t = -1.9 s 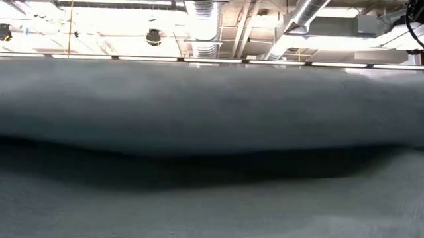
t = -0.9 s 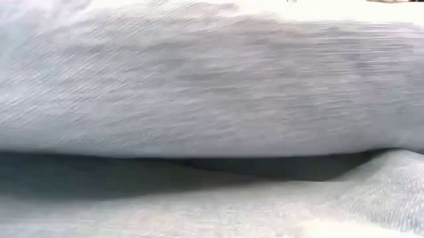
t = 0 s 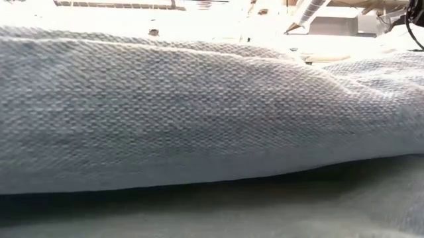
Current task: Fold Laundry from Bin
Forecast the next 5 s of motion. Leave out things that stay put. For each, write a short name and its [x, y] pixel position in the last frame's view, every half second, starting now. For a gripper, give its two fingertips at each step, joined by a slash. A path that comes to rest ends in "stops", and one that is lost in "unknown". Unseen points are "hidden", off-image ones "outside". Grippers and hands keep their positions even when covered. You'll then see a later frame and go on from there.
light blue jeans: [212, 138] [212, 139] [212, 149] [222, 150] [231, 150] [235, 150] [235, 150] [237, 149] [241, 146] [244, 143] [241, 145]
robot's left gripper: outside outside outside outside [4, 151]/[4, 151] [13, 136]/[13, 136] [17, 135]/[17, 135] [19, 135]/[19, 135] [18, 135]/[18, 135] [3, 136]/[3, 136] outside
robot's right gripper: outside outside outside outside outside/[373, 29] outside/[388, 30] outside outside outside outside outside

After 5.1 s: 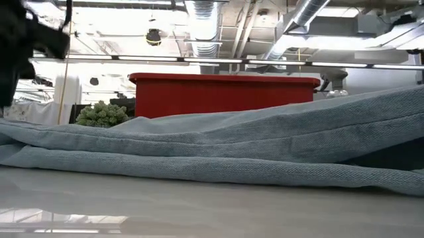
light blue jeans: [240, 146] [240, 146] [240, 146] [240, 147] [240, 147] [240, 147] [240, 147] [239, 148] [238, 148] [235, 149] [230, 151]
robot's left gripper: [3, 104]/[3, 104] outside [93, 45]/[93, 45] [99, 153]/[99, 153] [84, 166]/[84, 166] [85, 166]/[85, 166] [87, 166]/[87, 166] [91, 167]/[91, 167] [80, 172]/[80, 172] stops
robot's right gripper: outside outside/[423, 87] [409, 5]/[395, 22] [421, 82]/[406, 97] outside outside outside outside outside outside outside

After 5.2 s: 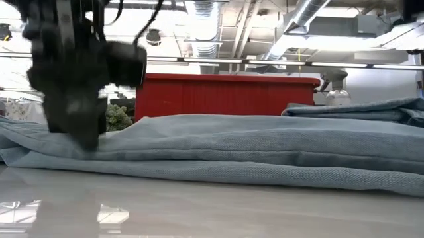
light blue jeans: [229, 151] [229, 151] [227, 153] [226, 155] [225, 155] [225, 155] [224, 155] [224, 155] [224, 155] [230, 151] [242, 145]
robot's left gripper: [92, 142]/[92, 142] [173, 66]/[173, 66] [195, 139]/[195, 139] [165, 178]/[165, 178] [157, 185]/[157, 185] [152, 184]/[152, 184] [182, 71]/[182, 71] [183, 29]/[183, 29] [178, 24]/[178, 24] stops
robot's right gripper: outside [335, 81]/[335, 82] [310, 128]/[310, 128] [331, 169]/[331, 169] [387, 66]/[386, 68] outside outside outside outside outside [348, 44]/[347, 44]

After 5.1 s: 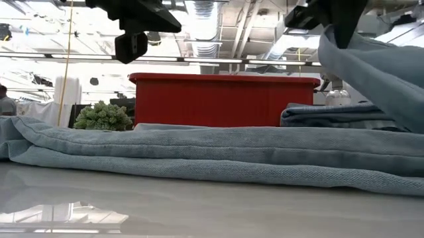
light blue jeans: [245, 143] [237, 148] [231, 151] [231, 151] [231, 151] [233, 147] [245, 131] [241, 135] [234, 141] stops
robot's left gripper: [179, 28]/[179, 28] [202, 8]/[203, 0] [275, 66]/[281, 57] [318, 105]/[326, 93] [320, 129]/[328, 119] [328, 114]/[328, 113] [246, 30]/[246, 30] [189, 59]/[189, 59] [139, 109]/[139, 109] [167, 82]/[167, 82] [161, 95]/[161, 95]
robot's right gripper: [341, 54]/[339, 55] outside outside outside outside outside outside outside outside [334, 42]/[330, 66] [328, 112]/[327, 128]

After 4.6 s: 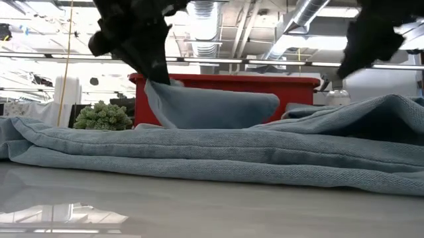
light blue jeans: [233, 143] [234, 143] [235, 143] [235, 143] [235, 151] [235, 152] stops
robot's left gripper: [166, 88]/[166, 88] [161, 94]/[161, 94] [179, 71]/[179, 71] [128, 70]/[128, 70] [64, 152]/[65, 152] [114, 109]/[117, 106] [155, 44]/[163, 34] [182, 92]/[181, 85] [188, 119]/[182, 112] [175, 120]/[171, 117] [159, 92]/[159, 91]
robot's right gripper: [341, 60]/[336, 81] [330, 122]/[330, 136] [362, 184]/[358, 188] [369, 196]/[365, 197] [372, 198]/[368, 200] [376, 202]/[372, 202] [403, 212]/[394, 210] stops

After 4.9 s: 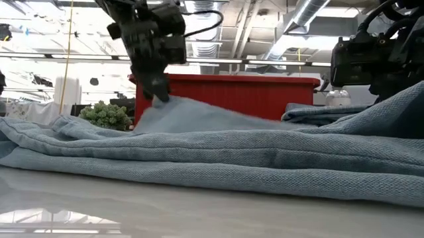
light blue jeans: [232, 152] [232, 153] [232, 153] [232, 153] [232, 153] [232, 154] [231, 154] [229, 155] [227, 156] [226, 158] [225, 159]
robot's left gripper: [166, 100]/[166, 100] [148, 96]/[148, 95] [120, 97]/[115, 86] [84, 105]/[61, 104] [73, 122]/[55, 124] [64, 116]/[64, 116] [127, 105]/[127, 105] [126, 125]/[126, 125] [131, 126]/[131, 126] [135, 123]/[135, 123] [138, 121]/[138, 121]
robot's right gripper: [404, 211]/[394, 210] [402, 211]/[392, 210] [402, 211]/[392, 210] [401, 211]/[391, 209] [401, 211]/[391, 209] [399, 205]/[388, 205] [347, 49]/[339, 69] [343, 100]/[342, 101] outside [374, 98]/[373, 99] outside

